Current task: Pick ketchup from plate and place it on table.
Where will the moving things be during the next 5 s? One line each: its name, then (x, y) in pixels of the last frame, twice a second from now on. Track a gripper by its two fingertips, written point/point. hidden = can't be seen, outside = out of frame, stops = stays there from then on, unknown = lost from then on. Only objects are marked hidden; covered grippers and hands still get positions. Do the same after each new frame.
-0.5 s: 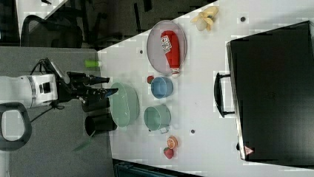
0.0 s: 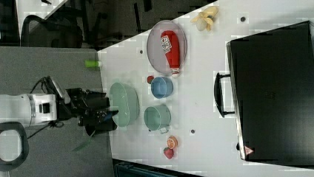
red ketchup bottle: (171, 51) (171, 51) (171, 51) (171, 51) (171, 51) (171, 51) (171, 51) (170, 48) (157, 55) (148, 69) (144, 87)
black robot gripper: (118, 112)/(106, 94) (132, 99)/(120, 86) (146, 87)/(133, 78) (159, 74)/(146, 69) (167, 66)/(152, 62) (174, 58)/(159, 55) (180, 50)/(165, 49) (178, 46)/(165, 46) (165, 55)/(153, 54) (157, 70)/(145, 69) (154, 87)/(142, 87)

